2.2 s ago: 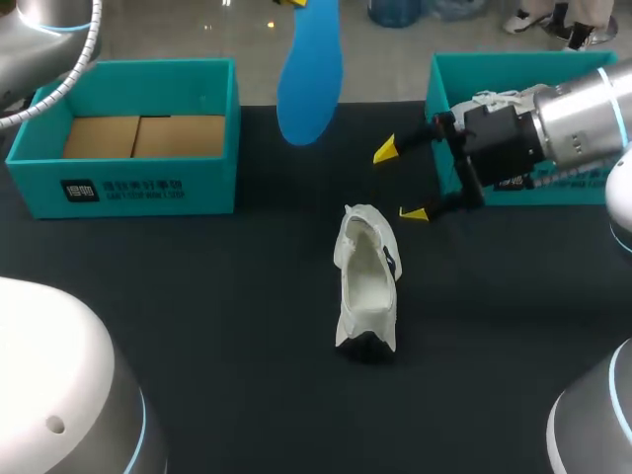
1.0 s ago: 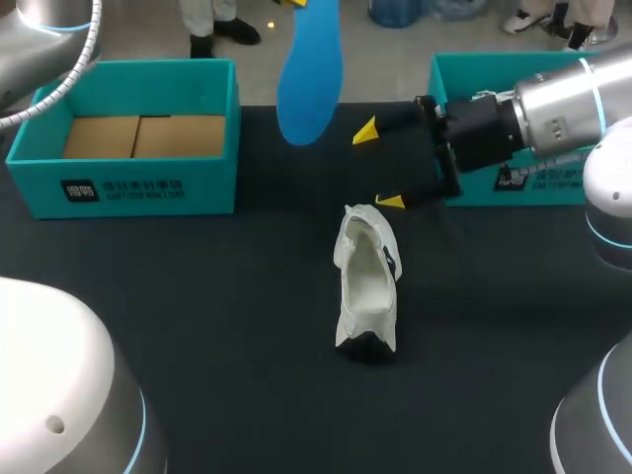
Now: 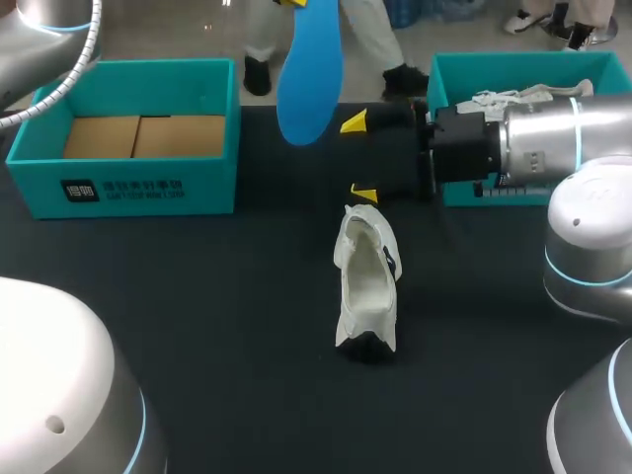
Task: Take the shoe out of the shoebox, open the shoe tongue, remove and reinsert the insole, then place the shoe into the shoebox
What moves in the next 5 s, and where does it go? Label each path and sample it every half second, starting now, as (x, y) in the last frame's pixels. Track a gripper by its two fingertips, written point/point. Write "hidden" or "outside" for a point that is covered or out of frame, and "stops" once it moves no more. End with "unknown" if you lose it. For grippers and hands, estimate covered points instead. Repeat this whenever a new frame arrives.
black and blue insole: (311, 57) (311, 57) (298, 74) (282, 94) (273, 111) (273, 118) (267, 122) (255, 130) (249, 139) (254, 149) (260, 158)
left gripper: (304, 3)/(307, 5) (304, 3)/(307, 5) (288, 29)/(291, 32) (267, 61)/(270, 66) (256, 85)/(259, 90) (257, 92)/(260, 97) (250, 98)/(254, 104) (235, 112)/(238, 122) (229, 127)/(231, 138) (238, 143)/(237, 152) (247, 159)/(243, 166)

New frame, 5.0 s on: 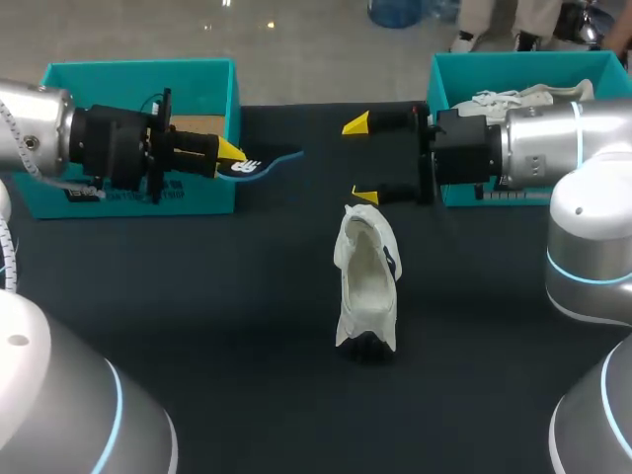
black and blue insole: (260, 158) (264, 157) (265, 177) (306, 197) (312, 191) (316, 189) (317, 191) stops
left gripper: (247, 159)/(243, 166) (249, 161)/(245, 168) (248, 185)/(244, 191) (289, 204)/(284, 211) (297, 202)/(291, 209) (295, 193)/(288, 206) (280, 173)/(269, 203) (265, 153)/(250, 199) (240, 115)/(216, 151) (237, 108)/(200, 125) (247, 98)/(201, 109)
right gripper: (342, 133)/(352, 193) (342, 133)/(352, 193) (342, 133)/(352, 193) (342, 133)/(352, 193) (344, 149)/(350, 178) (346, 158)/(350, 168) stops

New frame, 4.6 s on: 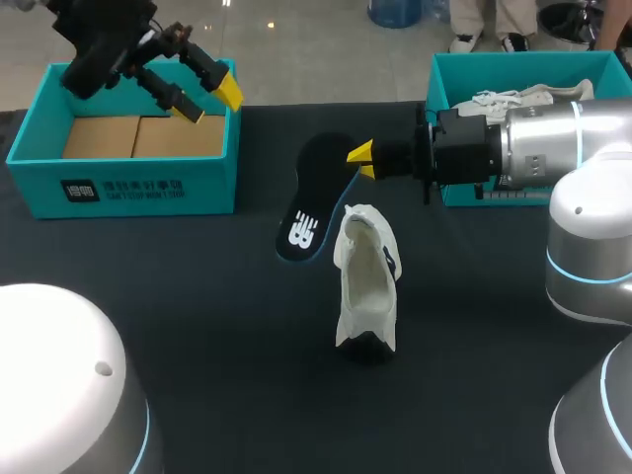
left gripper: (238, 109)/(199, 121) (250, 95)/(201, 106) (293, 77)/(222, 82) (310, 68)/(238, 73) (315, 68)/(243, 71) (315, 68)/(243, 71) (301, 69)/(232, 85) (275, 77)/(215, 110) (246, 82)/(204, 138) (226, 79)/(205, 151) (227, 88)/(205, 156)

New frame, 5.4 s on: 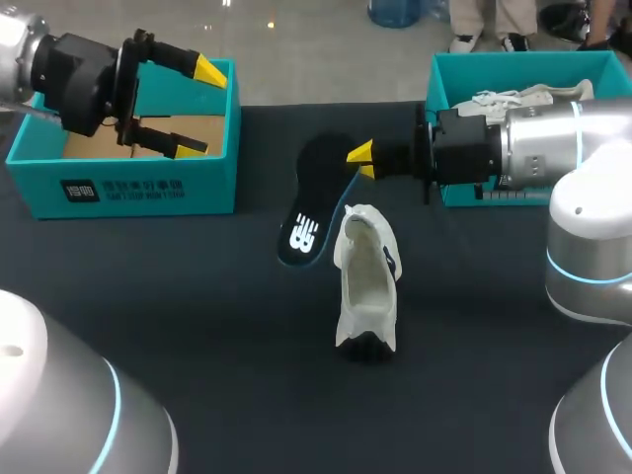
black and blue insole: (318, 197) (318, 197) (318, 197) (318, 197) (318, 196) (318, 196) (317, 193) (309, 197) (296, 208) (287, 215) (281, 220)
left gripper: (226, 86)/(205, 153) (232, 112)/(220, 176) (250, 133)/(243, 194) (286, 143)/(277, 205) (309, 158)/(299, 205) (313, 170)/(303, 199) (314, 178)/(305, 194) (305, 188)/(298, 197) (293, 198)/(285, 205) (285, 204)/(277, 211) (279, 210)/(271, 217)
right gripper: (347, 161)/(350, 166) (347, 161)/(350, 166) (347, 161)/(350, 166) (347, 161)/(350, 166) (347, 161)/(350, 166) (347, 161)/(350, 166) (347, 161)/(350, 166) (361, 144)/(370, 162) (384, 116)/(405, 156) (411, 101)/(450, 147) (436, 113)/(493, 138)

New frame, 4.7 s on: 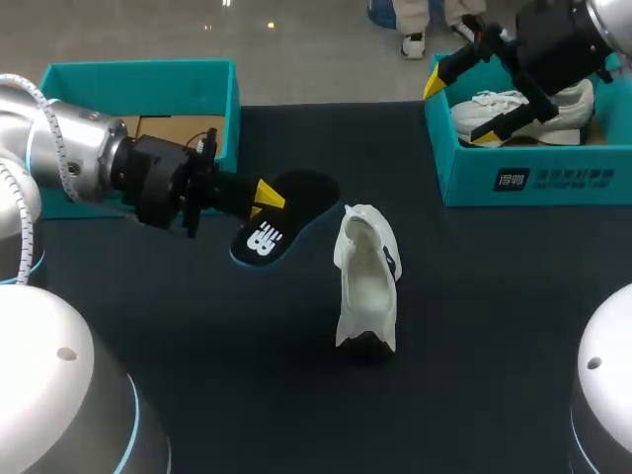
black and blue insole: (285, 216) (278, 223) (280, 233) (285, 236) (289, 240) (295, 246) (304, 257) (313, 268) (324, 276) (331, 274) (344, 287)
left gripper: (283, 206)/(275, 213) (276, 212)/(269, 219) (278, 222)/(271, 229) (284, 226)/(276, 233) (290, 230)/(282, 236) (297, 237)/(289, 243) (307, 249)/(299, 255) (316, 261)/(309, 267) (326, 269)/(319, 275) (331, 267)/(324, 274) (343, 280)/(336, 286)
right gripper: (424, 98)/(471, 142) (444, 123)/(508, 135) (494, 133)/(545, 138) (518, 144)/(569, 141) (542, 155)/(593, 143) (557, 161)/(607, 144) stops

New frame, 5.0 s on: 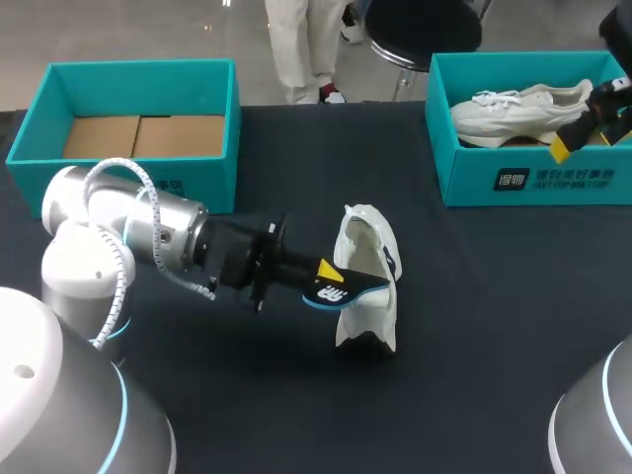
black and blue insole: (344, 287) (348, 287) (353, 286) (356, 285) (356, 284) (357, 282) (357, 286) (362, 280) stops
left gripper: (343, 280)/(336, 286) (346, 280)/(340, 286) (350, 279)/(343, 285) (353, 278)/(346, 284) (354, 277)/(347, 283) (354, 276)/(348, 282) (354, 281)/(347, 287) (359, 275)/(353, 282) stops

